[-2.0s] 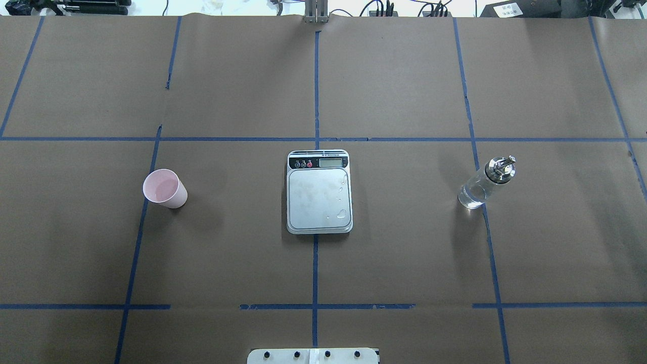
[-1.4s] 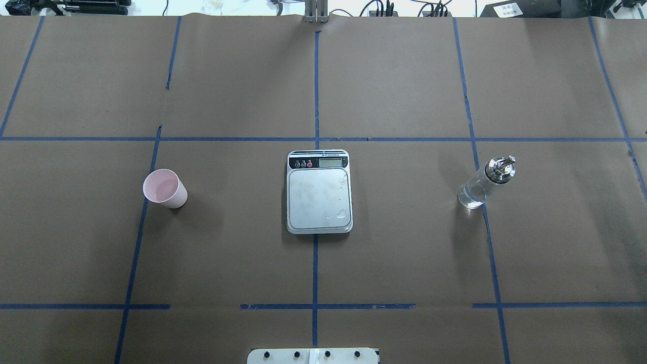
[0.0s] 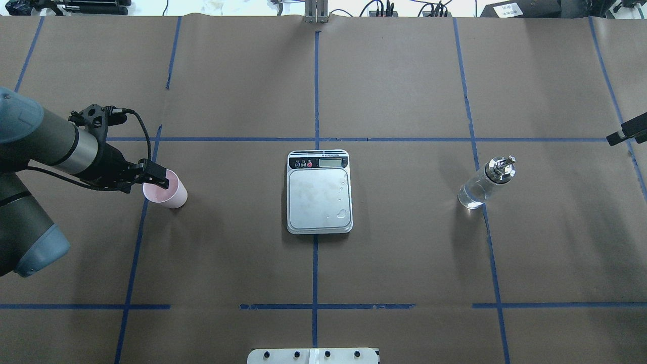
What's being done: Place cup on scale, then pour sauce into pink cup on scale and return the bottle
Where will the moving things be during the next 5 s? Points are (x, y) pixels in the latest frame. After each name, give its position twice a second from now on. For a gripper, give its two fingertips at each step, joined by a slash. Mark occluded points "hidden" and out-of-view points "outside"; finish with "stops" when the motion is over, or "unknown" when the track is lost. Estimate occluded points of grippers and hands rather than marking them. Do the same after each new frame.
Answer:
pink cup: (166, 189) (166, 189) (173, 184) (233, 176) (303, 169) (314, 183) stops
robot's left gripper: (131, 188)/(166, 185) (131, 192)/(164, 189) (152, 191)/(156, 190) (218, 168)/(219, 168) (287, 175)/(288, 175) (297, 188)/(298, 187) (298, 189)/(303, 188) (282, 186)/(310, 177) (249, 179)/(279, 169) stops
robot's right gripper: (609, 143)/(634, 140) (609, 143)/(635, 141) (609, 144)/(635, 141) (603, 145)/(627, 139) (588, 154)/(610, 147) (586, 159)/(608, 152) (586, 159)/(607, 152) (574, 165)/(595, 158) (535, 191)/(556, 183) (504, 224)/(530, 213) (488, 218)/(519, 210)

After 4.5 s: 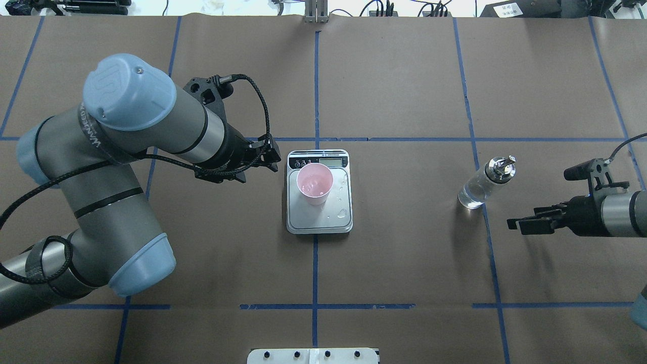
robot's left gripper: (245, 177)/(274, 167) (245, 177)/(274, 167) (245, 177)/(275, 167) (244, 177)/(275, 166) (244, 177)/(275, 167) (244, 177)/(275, 167) (244, 176)/(274, 166) (240, 171)/(270, 162) (229, 169)/(260, 161) (227, 168)/(258, 160) (225, 166)/(255, 158)
robot's right gripper: (508, 223)/(533, 212) (489, 219)/(520, 210) (480, 216)/(514, 211) (474, 214)/(510, 208) (471, 206)/(507, 201) (469, 201)/(506, 197) (466, 198)/(503, 193) (465, 194)/(502, 190) (465, 189)/(503, 185) (456, 186)/(493, 183) (459, 183)/(487, 180)

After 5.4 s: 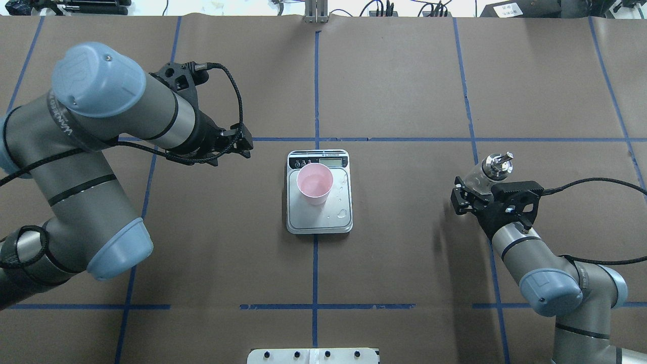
clear bottle with metal spout: (484, 180) (472, 168) (421, 154) (394, 151) (377, 151) (373, 151) (374, 153) (377, 157) (380, 160) (383, 164) (385, 159)
robot's left gripper: (213, 160)/(243, 154) (137, 151)/(167, 152) (81, 143)/(111, 148) (46, 131)/(77, 140) (25, 127)/(56, 138) (16, 124)/(47, 136) stops
robot's right gripper: (457, 179)/(483, 177) (445, 169)/(471, 166) (401, 157)/(430, 153) (378, 155)/(407, 149) (373, 162)/(400, 154) (372, 159)/(397, 147) (381, 158)/(400, 141) (388, 159)/(403, 140) (394, 165)/(404, 145) (397, 165)/(404, 145) (401, 157)/(403, 136)

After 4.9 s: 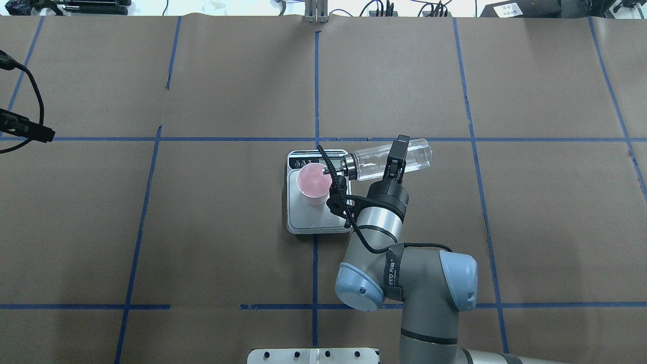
clear bottle with metal spout: (385, 161) (386, 154) (387, 148) (388, 145) (388, 142) (389, 139) (392, 137) (392, 145) (388, 157) (378, 167) (395, 173)
robot's right gripper: (400, 160)/(404, 138) (403, 151)/(403, 130) (403, 144)/(403, 123) (405, 140)/(402, 119) (407, 136)/(402, 115) (408, 132)/(401, 112) (409, 130)/(404, 109) (410, 138)/(411, 117) (399, 155)/(410, 136) (381, 168)/(403, 153) (381, 168)/(409, 162)

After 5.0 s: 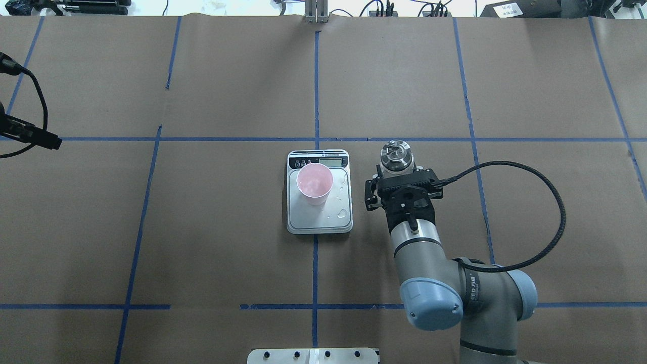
clear bottle with metal spout: (395, 173) (446, 169) (484, 175) (496, 182) (495, 185) (493, 186) (489, 184) stops
robot's left gripper: (25, 132)/(57, 144) (26, 132)/(58, 143) (18, 132)/(49, 143) (4, 128)/(34, 139) (2, 131)/(32, 141) (2, 130)/(31, 140) (1, 130)/(31, 140) (2, 129)/(32, 139) (2, 130)/(32, 140) (2, 131)/(32, 141) (8, 128)/(37, 138)
robot's right gripper: (381, 168)/(410, 162) (416, 168)/(444, 167) (460, 176)/(487, 176) (468, 181)/(493, 181) (470, 181)/(495, 181) (468, 182)/(493, 181) (461, 186)/(498, 185) (458, 198)/(494, 195) (466, 212)/(502, 208) (497, 222)/(535, 215) (533, 220)/(569, 209)

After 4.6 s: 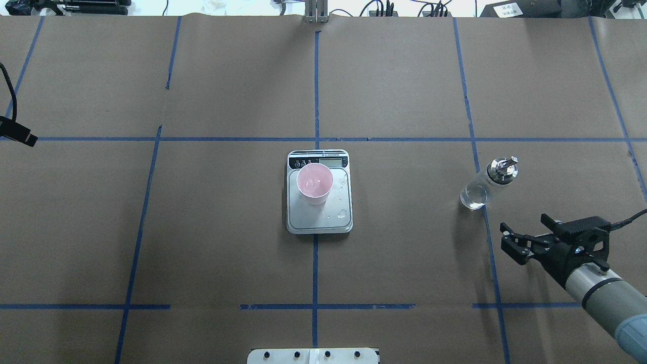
robot's left gripper: (2, 131)/(32, 141) (10, 126)/(39, 136) (9, 121)/(36, 131) outside outside outside outside outside outside outside outside
robot's right gripper: (502, 224)/(540, 216) (542, 215)/(578, 204) (602, 167)/(636, 155) outside outside outside outside outside outside outside outside

